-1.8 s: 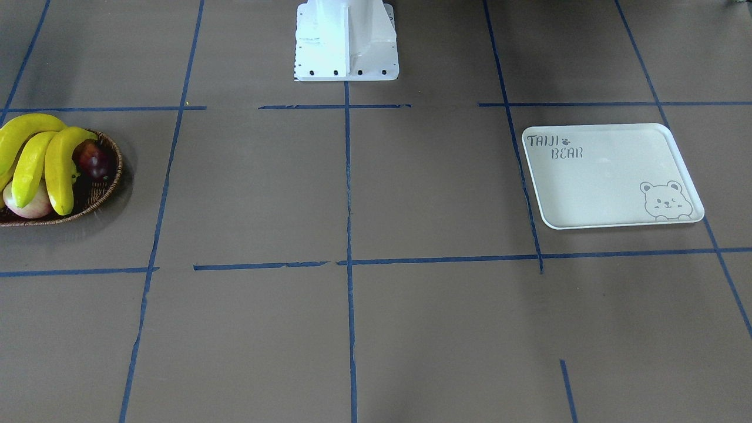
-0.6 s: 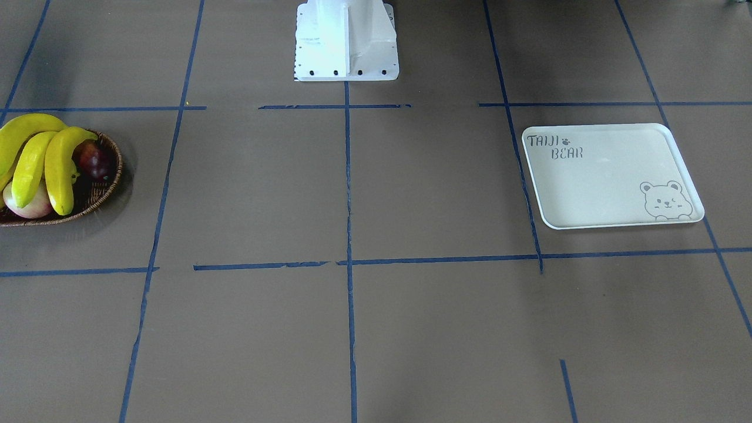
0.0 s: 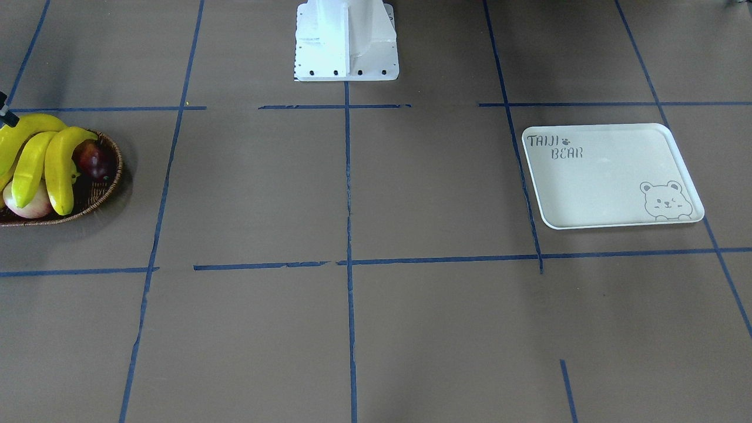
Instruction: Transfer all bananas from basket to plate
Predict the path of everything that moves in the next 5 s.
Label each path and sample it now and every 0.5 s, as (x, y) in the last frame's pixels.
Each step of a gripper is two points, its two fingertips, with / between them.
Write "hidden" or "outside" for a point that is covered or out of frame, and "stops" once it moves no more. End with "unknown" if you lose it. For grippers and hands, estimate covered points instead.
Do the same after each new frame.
curved yellow banana: (19, 136) (18, 137) (18, 138) (20, 130) (25, 112) (40, 111) (102, 148) (177, 176) (249, 185) (299, 179) (344, 167)
bright yellow banana: (31, 167) (32, 167) (34, 168) (39, 170) (47, 173) stops
long yellow banana: (61, 166) (62, 166) (63, 166) (73, 169) (94, 176) stops
robot's left gripper: outside outside outside outside outside outside outside outside/(720, 167) (667, 192)/(625, 180) (552, 191)/(512, 175) (476, 184)/(434, 167)
robot's right gripper: (18, 124)/outside (36, 131)/outside (38, 134)/(4, 138) (33, 134)/(15, 136) (27, 118)/(10, 121) (20, 112)/(3, 118) (84, 140)/(66, 151) (196, 174)/(177, 188) (260, 177)/(240, 189) (311, 168)/(290, 178) (359, 158)/(338, 168)

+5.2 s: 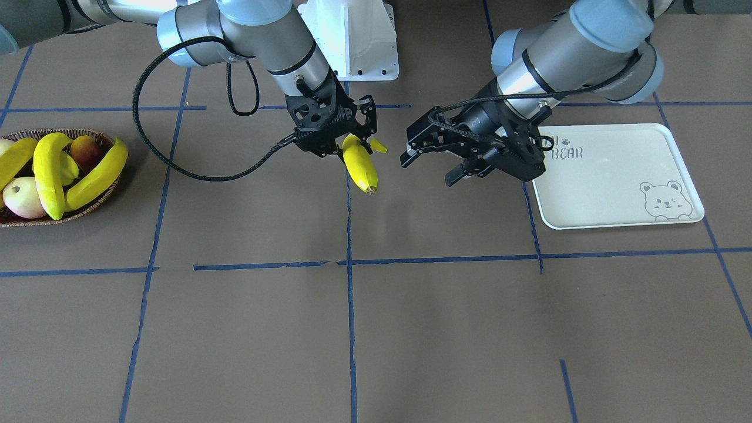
curved yellow banana: (362, 162) (371, 156) (374, 155) (375, 154) (377, 154) (376, 154) (375, 154) (374, 153) (402, 157) (474, 172) (546, 186)
robot's left gripper: (447, 183)/(405, 165) (414, 176)/(373, 160) (399, 174)/(360, 162) (389, 171)/(355, 162) (387, 171)/(358, 164) (388, 172)/(359, 166) (384, 176)/(357, 170) (378, 176)/(361, 173) (379, 174)/(362, 171) (402, 186)/(386, 184) (533, 217)/(521, 222)
robot's right gripper: (370, 153)/(349, 162) (381, 145)/(361, 155) (386, 141)/(365, 151) (388, 139)/(367, 150) (387, 140)/(366, 151) (386, 142)/(365, 152) (386, 143)/(365, 153) (386, 143)/(365, 153) (393, 135)/(353, 155) (394, 131)/(349, 154) (380, 140)/(334, 160)

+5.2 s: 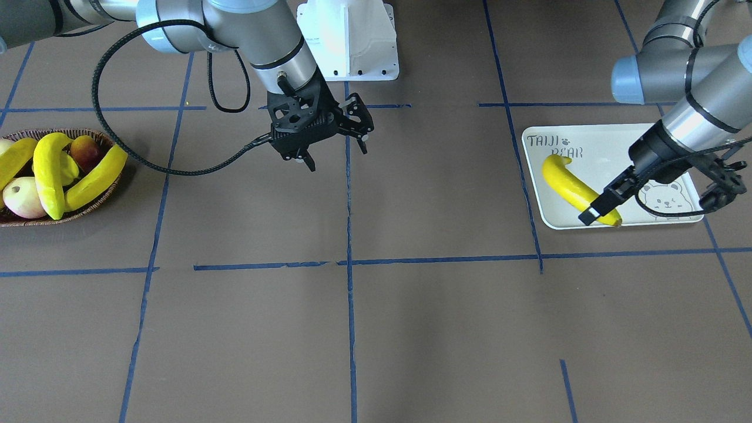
curved yellow banana: (575, 192) (625, 174) (660, 165) (663, 174) stops
robot's left gripper: (588, 214)/(579, 222) (654, 189)/(644, 196) (675, 184)/(663, 191) (695, 187)/(676, 198) (714, 178)/(682, 189) (703, 172)/(666, 178) (697, 173)/(659, 178) stops
robot's right gripper: (365, 151)/(318, 168) (313, 179)/(263, 187) (296, 186)/(246, 194) (289, 190)/(238, 196) (232, 181)/(180, 189) (132, 139)/(78, 148) (94, 146)/(42, 149) (74, 147)/(23, 153) (71, 152)/(24, 158) (75, 154)/(34, 160) (72, 154)/(44, 158)

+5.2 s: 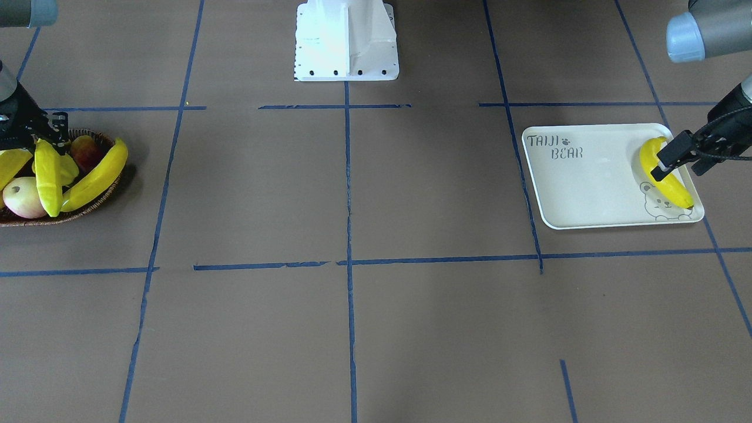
bright yellow banana: (48, 174) (109, 174) (170, 174) (234, 171) (314, 156) (344, 146) (359, 139) stops
robot's left gripper: (693, 174)/(655, 178) (691, 174)/(653, 178) (641, 181)/(602, 182) (521, 173)/(483, 173) (459, 157)/(421, 154) (410, 157)/(372, 157) (389, 147)/(351, 147) (380, 146)/(344, 145) (368, 146)/(345, 146) (363, 144)/(341, 143) (359, 143)/(342, 143)
robot's right gripper: (65, 152)/(45, 155) (56, 143)/(34, 145) (127, 161)/(107, 165) (250, 145)/(232, 151) (331, 131)/(315, 140) (365, 118)/(350, 127) (371, 113)/(356, 123) stops

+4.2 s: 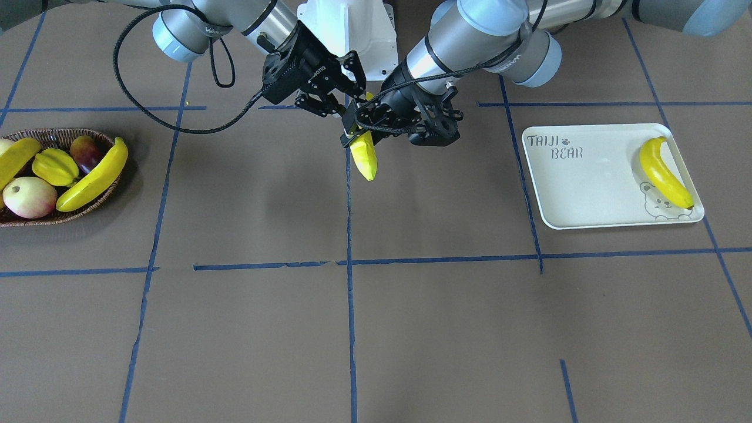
bright yellow banana: (363, 137) (360, 138) (366, 140) (391, 145) (458, 171) (562, 182) (624, 164) (638, 165) (641, 171) (645, 176) (646, 177)
robot's left gripper: (366, 145)/(343, 145) (362, 144)/(341, 143) (360, 143)/(344, 143) (389, 155)/(374, 155) (461, 184)/(449, 188) (573, 195)/(565, 204) (633, 175)/(622, 184) (650, 180)/(638, 188) (658, 184)/(645, 191) (683, 185)/(662, 197) (694, 172)/(663, 184)
robot's right gripper: (371, 112)/(356, 122) (371, 112)/(356, 122) (379, 106)/(355, 122) (368, 117)/(329, 138) (327, 142)/(285, 156) (260, 168)/(211, 174) (176, 176)/(120, 185) (145, 178)/(87, 188) (145, 177)/(86, 188) (139, 178)/(80, 188) (89, 169)/(28, 179)

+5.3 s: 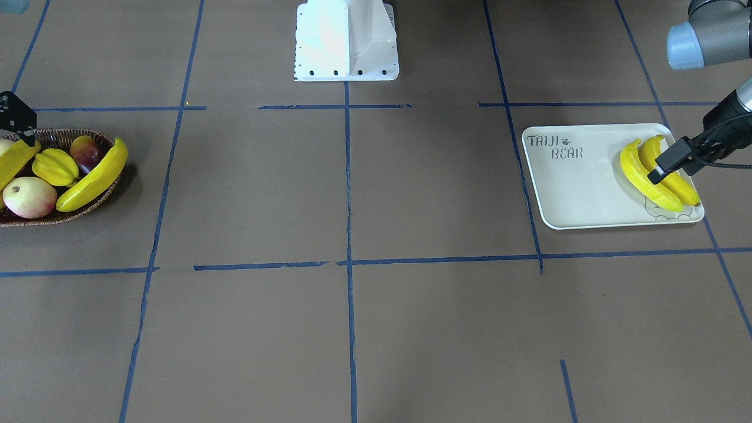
darker yellow banana: (12, 162) (12, 162) (12, 162) (7, 166) hidden hidden hidden hidden hidden (131, 180) (224, 182)
robot's left gripper: (685, 173)/(652, 181) (681, 175)/(647, 181) (679, 174)/(645, 180) (678, 174)/(644, 180) (678, 174)/(644, 180) (678, 174)/(644, 180) (677, 174)/(644, 180) (677, 175)/(643, 180) (661, 179)/(625, 182) (592, 185)/(556, 185) (501, 172)/(464, 173)
robot's right gripper: (37, 145)/outside outside (18, 156)/outside (24, 162)/outside (33, 163)/outside (33, 163)/outside (19, 163)/outside outside (58, 147)/(32, 147) (146, 180)/(125, 182) (237, 185)/(222, 191)

